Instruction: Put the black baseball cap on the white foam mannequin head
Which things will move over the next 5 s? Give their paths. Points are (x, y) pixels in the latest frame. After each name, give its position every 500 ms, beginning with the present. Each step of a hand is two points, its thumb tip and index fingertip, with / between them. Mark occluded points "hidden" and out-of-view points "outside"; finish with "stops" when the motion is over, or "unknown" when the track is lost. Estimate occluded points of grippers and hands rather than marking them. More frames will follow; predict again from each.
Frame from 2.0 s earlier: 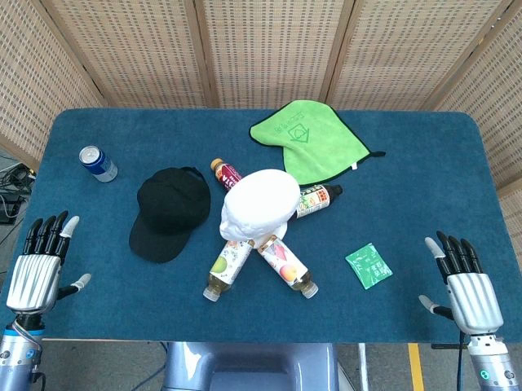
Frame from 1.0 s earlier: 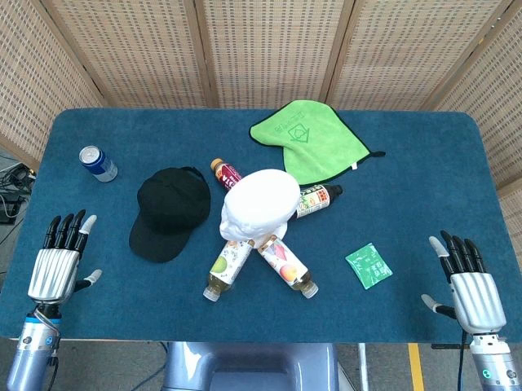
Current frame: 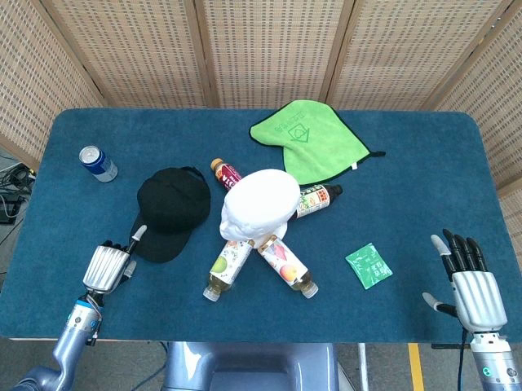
black baseball cap: (170, 213) (170, 213) (172, 211) (174, 209) (175, 207) (175, 196) (168, 181) (163, 155) (188, 137) (226, 146) (247, 174)
left robot hand: (135, 262)/(145, 226) (142, 258)/(153, 226) (149, 251)/(161, 224) (152, 246)/(162, 226) (153, 239)/(159, 227) (154, 225)/(159, 216) (146, 209)/(151, 201) (134, 189)/(139, 180) (150, 176)/(157, 167) (185, 186)/(193, 177) (210, 209)/(218, 201)
right robot hand: (423, 294)/(432, 236) (424, 293)/(433, 236) (423, 294)/(431, 236) (421, 294)/(429, 237) (420, 295)/(427, 237) (421, 294)/(428, 237) (423, 292)/(433, 236) (426, 290)/(437, 234) (430, 288)/(443, 232) (434, 287)/(450, 230) (436, 286)/(453, 229)

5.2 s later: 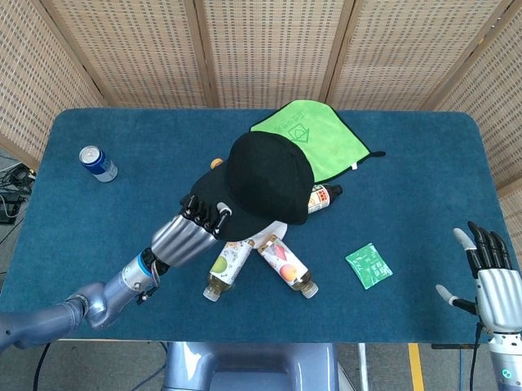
black baseball cap: (255, 185) (252, 192) (252, 196) (252, 199) (251, 203) (250, 204) (246, 207) stops
left robot hand: (220, 218)/(228, 210) (218, 224)/(227, 215) (218, 226)/(227, 217) (218, 227)/(227, 219) (218, 230)/(226, 222) (217, 230)/(224, 220) (215, 229)/(220, 212) (211, 231)/(217, 213) (207, 231)/(216, 217) (195, 237)/(212, 210) (158, 251)/(178, 212)

